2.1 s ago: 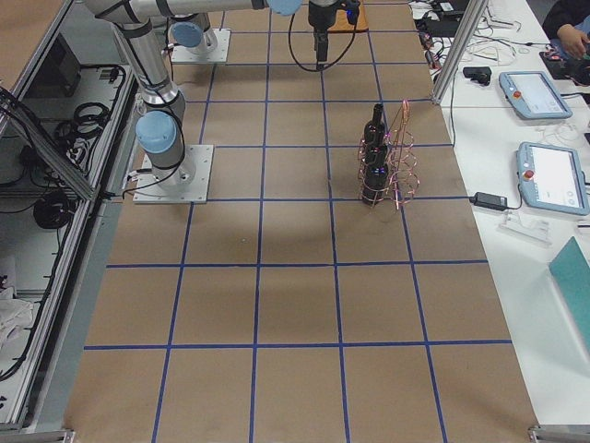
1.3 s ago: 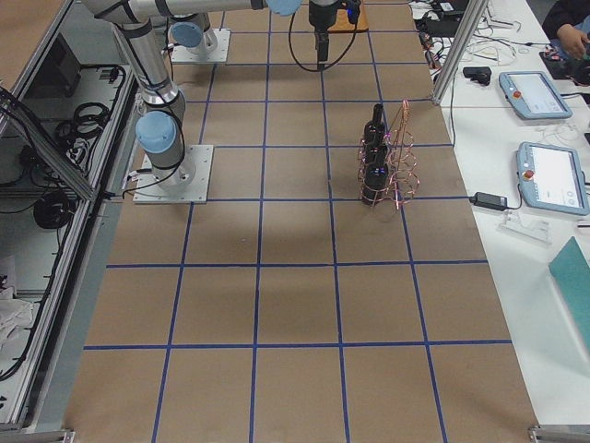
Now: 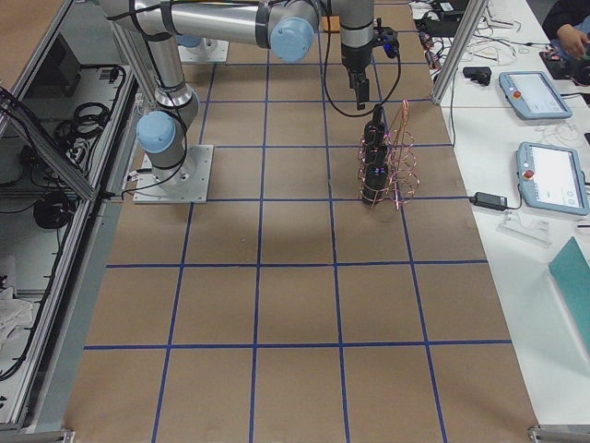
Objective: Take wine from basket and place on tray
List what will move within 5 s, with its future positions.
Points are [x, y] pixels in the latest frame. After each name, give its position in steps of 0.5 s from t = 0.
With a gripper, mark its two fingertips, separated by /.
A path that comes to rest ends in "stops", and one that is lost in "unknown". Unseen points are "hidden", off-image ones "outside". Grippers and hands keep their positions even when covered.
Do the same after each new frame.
dark wine bottle: [375, 159] [375, 159] [375, 159] [375, 159] [375, 159] [375, 157] [376, 144] [367, 129] [346, 108] [329, 86] [317, 71]
robot's right gripper: [353, 87]/[360, 107] [367, 108]/[375, 126] [373, 120]/[380, 138] [377, 125]/[383, 140] [379, 128]/[383, 140] [379, 131]/[382, 138] [382, 121]/[384, 128] [373, 98]/[376, 105] [349, 74]/[352, 81] [334, 47]/[335, 54] [322, 29]/[322, 36]

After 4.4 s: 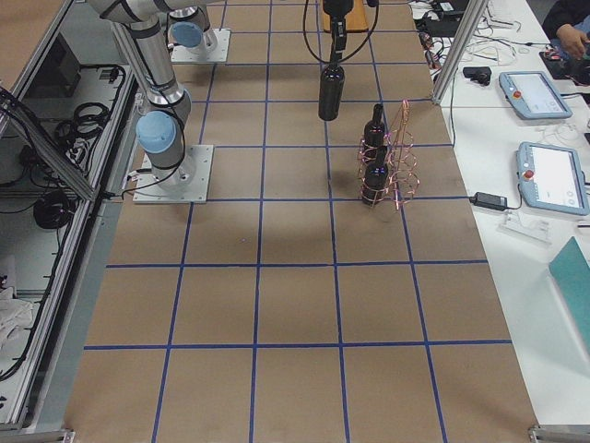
dark wine bottle: [331, 89] [320, 74] [308, 60] [302, 58] [299, 60] [295, 62] stops
robot's left gripper: outside outside outside outside outside outside outside outside [298, 8]/[300, 21] [296, 25]/[297, 39] [296, 34]/[296, 44]
robot's right gripper: [337, 53]/[338, 60] [325, 32]/[325, 38] [311, 27]/[310, 33] [299, 35]/[299, 40] [296, 37]/[296, 42] [298, 29]/[297, 41] [315, 24]/[315, 40] [334, 46]/[338, 63] [335, 62]/[339, 80] [329, 62]/[333, 80] [326, 59]/[330, 78]

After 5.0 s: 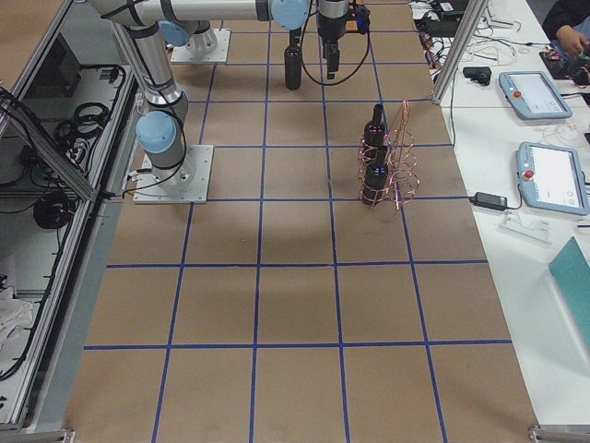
dark wine bottle: [293, 63] [293, 62] [293, 62] [294, 60] [299, 51] [308, 33] [316, 21] [322, 11] hidden hidden hidden
robot's left gripper: [296, 34]/[296, 44] [295, 37]/[295, 44] [294, 39]/[295, 44] [296, 35]/[296, 40] [301, 25]/[301, 30] [309, 4]/[309, 9] outside outside outside outside outside

